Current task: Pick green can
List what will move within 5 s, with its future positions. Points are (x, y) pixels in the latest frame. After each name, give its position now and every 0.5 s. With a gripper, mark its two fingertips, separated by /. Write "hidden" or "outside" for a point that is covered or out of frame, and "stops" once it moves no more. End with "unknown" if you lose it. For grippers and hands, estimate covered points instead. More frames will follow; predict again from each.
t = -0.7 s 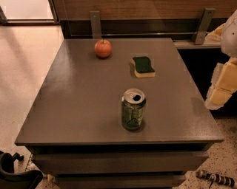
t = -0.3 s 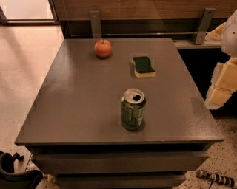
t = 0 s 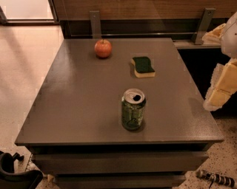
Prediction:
green soda can: (133, 109) (133, 109) (133, 109) (133, 109) (133, 109) (133, 109) (133, 109) (133, 109) (133, 108) (132, 107) (131, 103)
robot gripper: (207, 108)/(203, 38) (196, 112)/(189, 46) (180, 115)/(171, 55) (170, 123)/(161, 65) (156, 128)/(149, 72) (150, 131)/(144, 74) (143, 129)/(140, 79) (136, 123)/(136, 85) (128, 118)/(133, 92) (127, 116)/(132, 90) (127, 113)/(132, 86)

